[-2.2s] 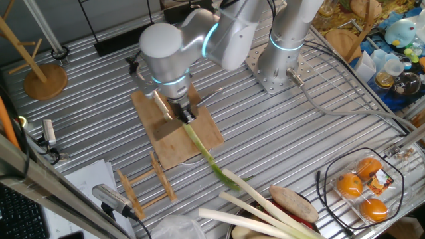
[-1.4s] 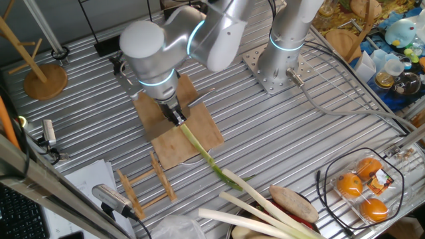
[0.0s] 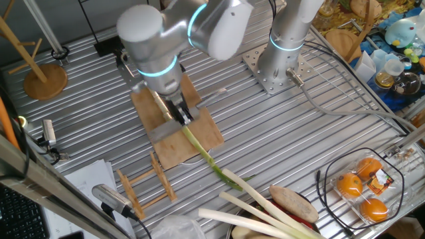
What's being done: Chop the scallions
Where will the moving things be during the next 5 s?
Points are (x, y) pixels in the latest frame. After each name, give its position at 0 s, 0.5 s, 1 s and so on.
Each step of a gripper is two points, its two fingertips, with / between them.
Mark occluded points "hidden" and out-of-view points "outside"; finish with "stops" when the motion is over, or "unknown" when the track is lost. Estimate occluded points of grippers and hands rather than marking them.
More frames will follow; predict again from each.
steel kitchen knife: (183, 119) (189, 128) (192, 131) (194, 131) (194, 132) (200, 133) (210, 134) (220, 134) (223, 134) (226, 134) (227, 133)
gripper: (184, 122)/(183, 122) (191, 131)/(191, 131) (197, 134)/(197, 133) (198, 135)/(198, 134) (198, 134)/(198, 134) (198, 133)/(198, 133) (204, 135)/(203, 135) (219, 137)/(219, 137) (227, 139)/(227, 138) (229, 137)/(229, 137) (231, 139)/(230, 139)

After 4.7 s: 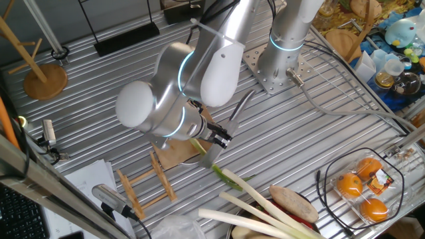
steel kitchen knife: (226, 133) (228, 133) (230, 133) (229, 131) (228, 130) (227, 129) (226, 127) (224, 126) (221, 121) (218, 117) (216, 111)
long green scallion: (209, 158) (209, 158) (209, 158) (208, 158) (208, 157) (208, 157) (208, 157) (208, 156) (206, 153) (205, 151) (202, 146)
gripper: (230, 138)/(229, 137) (231, 138)/(231, 138) (232, 137)/(232, 137) (232, 137)/(231, 137) (230, 135)/(230, 134) (230, 132)/(230, 132) (229, 132)/(229, 131) (226, 128)/(226, 127) (224, 124)/(224, 124) (222, 120)/(222, 119) (219, 113)/(219, 113)

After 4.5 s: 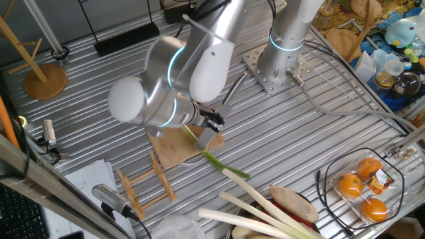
steel kitchen knife: (218, 117) (216, 111) (214, 105) (211, 100) (210, 98) (210, 97) (207, 96) (199, 95) (190, 93) (184, 92) (181, 92)
long green scallion: (205, 151) (202, 146) (199, 141) (197, 136) (195, 134) stops
gripper: (222, 120)/(222, 119) (219, 113)/(219, 113) (217, 108)/(217, 107) (216, 104)/(215, 104) (214, 103)/(214, 102) (214, 101)/(214, 101) (213, 100)/(213, 100) (204, 95)/(204, 95) (195, 98)/(195, 97) (185, 97)/(185, 97) (186, 96)/(185, 96)

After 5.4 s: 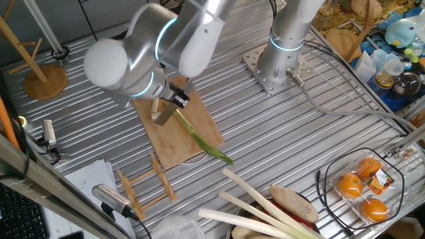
gripper: (184, 97)/(184, 97) (184, 97)/(184, 97) (182, 98)/(182, 98) (178, 100)/(178, 100) (176, 106)/(176, 105) (177, 101)/(177, 101) (177, 92)/(176, 91) (176, 93)/(175, 93) (175, 93)/(175, 93) (175, 91)/(175, 90) (175, 89)/(175, 89)

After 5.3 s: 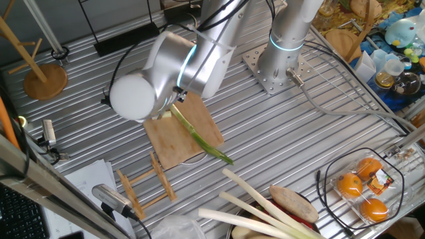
steel kitchen knife: (177, 91) hidden hidden hidden hidden hidden hidden (175, 83) (175, 84) (174, 81) (174, 78)

